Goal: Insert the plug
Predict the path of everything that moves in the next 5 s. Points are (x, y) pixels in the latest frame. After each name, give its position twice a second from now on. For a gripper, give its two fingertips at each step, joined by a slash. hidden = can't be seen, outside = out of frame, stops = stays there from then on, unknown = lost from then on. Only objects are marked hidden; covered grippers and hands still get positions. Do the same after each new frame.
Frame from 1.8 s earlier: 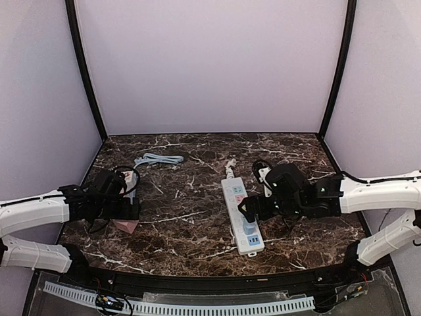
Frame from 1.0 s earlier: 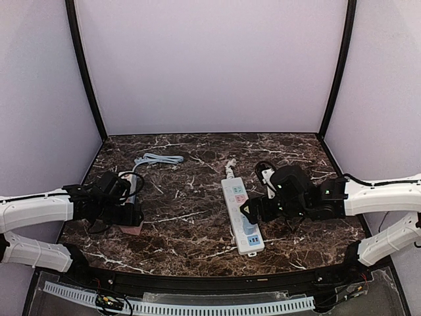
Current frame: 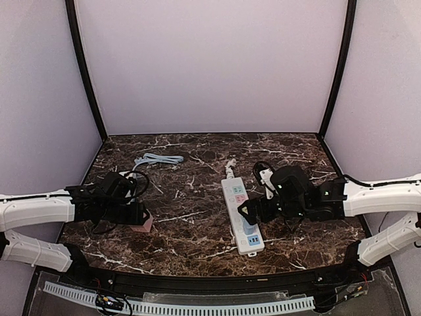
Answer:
pink cube plug adapter: (142, 222) (162, 210) (181, 199) (187, 188) (184, 199) (189, 213) (189, 219) stops
robot's left gripper: (134, 215)/(148, 216) (153, 205)/(167, 204) (172, 195)/(185, 192) (178, 184)/(189, 181) (173, 194)/(183, 191) (180, 209)/(194, 210) (182, 209)/(201, 213) (186, 194)/(207, 207) (180, 178)/(197, 198) (178, 191)/(176, 220) (191, 200)/(178, 225)
robot's right gripper: (239, 210)/(262, 200) (232, 216)/(249, 199) (208, 205)/(225, 190) (196, 199)/(217, 194) (199, 202)/(221, 197) (211, 206)/(233, 199) (223, 206)/(246, 199) (235, 204)/(257, 194) (253, 203)/(273, 192) (255, 207)/(274, 195) (255, 210)/(273, 198)

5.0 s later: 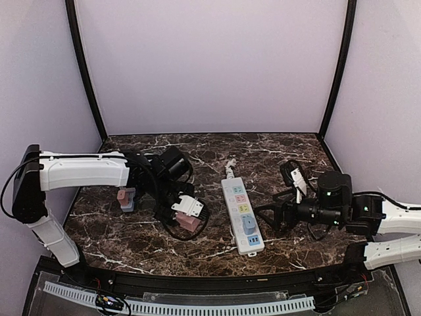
pink cube plug adapter: (189, 218) (189, 218) (189, 219) (190, 219) (191, 219) (195, 210) (199, 201) (209, 191) (209, 182) (212, 187) (219, 195)
robot's left gripper: (191, 201)/(179, 225) (191, 207)/(180, 224) (188, 208)/(179, 224) (190, 208)/(180, 225) (192, 209)/(184, 223) (195, 209)/(187, 224) (194, 190)/(190, 209) (200, 182)/(203, 200) (200, 177)/(208, 191) (203, 183)/(210, 199) (210, 189)/(218, 207)
robot's right gripper: (255, 210)/(273, 198) (256, 212)/(273, 199) (256, 212)/(273, 199) (256, 213)/(273, 200) (256, 213)/(273, 200) (253, 216)/(270, 203) (250, 204)/(269, 195) (242, 187)/(263, 182) (226, 191)/(248, 186) (224, 187)/(246, 184) (220, 195)/(244, 193)

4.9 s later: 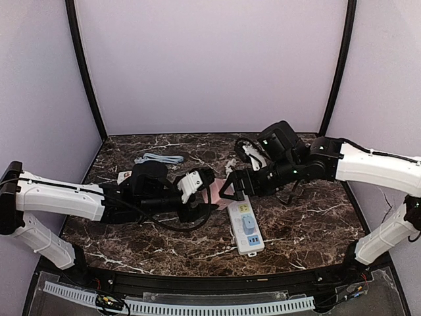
pink cube plug adapter: (218, 194) (225, 201) (227, 204) (228, 204) (228, 204) (228, 203) (253, 190) (280, 175) (286, 174) (286, 175) (285, 179)
robot's left gripper: (210, 188)/(217, 206) (215, 194)/(223, 213) (216, 196)/(224, 215) (218, 195)/(225, 214) (218, 196)/(226, 215) (209, 186)/(226, 215) (198, 177)/(225, 191) (225, 204)/(251, 212) (238, 221)/(258, 227) (242, 223)/(251, 226) (239, 226)/(246, 231)
robot's right gripper: (221, 194)/(244, 192) (218, 201)/(240, 199) (217, 202)/(238, 202) (217, 207)/(235, 207) (221, 208)/(234, 208) (226, 208)/(239, 207) (251, 193)/(265, 193) (278, 176)/(293, 178) (282, 176)/(297, 178) (282, 177)/(297, 179) (281, 180)/(297, 181)

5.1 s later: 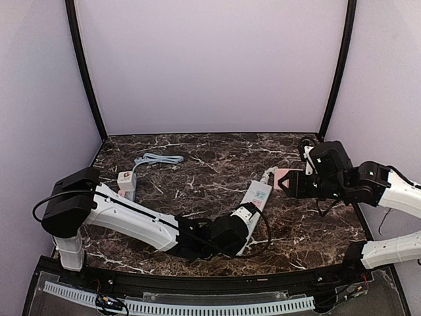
pink cube plug adapter: (285, 180) (278, 184) (273, 188) (272, 187) (262, 196) (258, 208) (260, 215) stops
white power strip: (247, 218) (251, 225) stops
robot's left gripper: (237, 228)/(243, 234) (236, 234)/(240, 242) (227, 230)/(234, 246) (222, 227)/(232, 255) (200, 198)/(218, 225) (179, 187)/(204, 203) (169, 188)/(195, 200) (167, 190)/(193, 202) stops
robot's right gripper: (281, 182)/(296, 182) (274, 187)/(289, 186) (270, 191)/(285, 189) (270, 190)/(284, 188) (261, 198)/(275, 193) (257, 215)/(270, 207) (259, 221)/(271, 212) stops

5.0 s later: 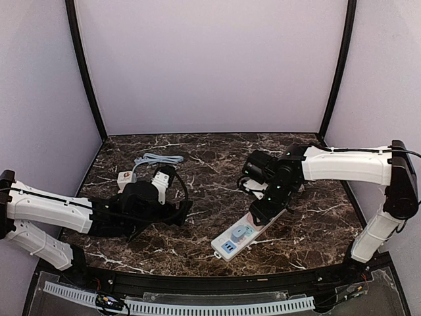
robot's right gripper: (257, 222)/(269, 213) (257, 223)/(269, 214) (256, 223)/(268, 214) (256, 223)/(268, 213) (255, 222)/(268, 213) (254, 225)/(266, 214) (254, 225)/(266, 215) (254, 226)/(266, 216) (254, 224)/(266, 214) (252, 220)/(265, 211) (248, 213)/(270, 198)

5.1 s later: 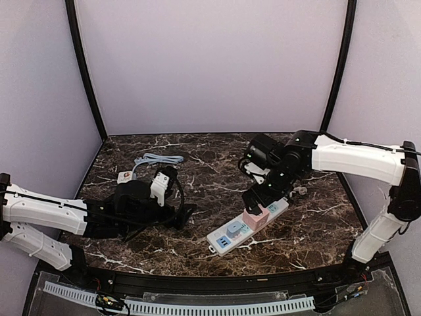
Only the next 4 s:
robot's left gripper: (172, 192)/(196, 206) (166, 192)/(190, 206) (139, 173)/(166, 182) (112, 163)/(140, 168) (99, 163)/(126, 167) (86, 168)/(111, 169) (89, 171)/(109, 171) (88, 169)/(111, 168) (88, 169)/(111, 168)
robot's right gripper: (248, 211)/(272, 196) (253, 196)/(277, 182) (272, 161)/(298, 156) (286, 157)/(311, 152) (285, 161)/(309, 155) (289, 172)/(314, 161) (310, 168)/(334, 164) (309, 169)/(331, 165) (308, 163)/(330, 160)

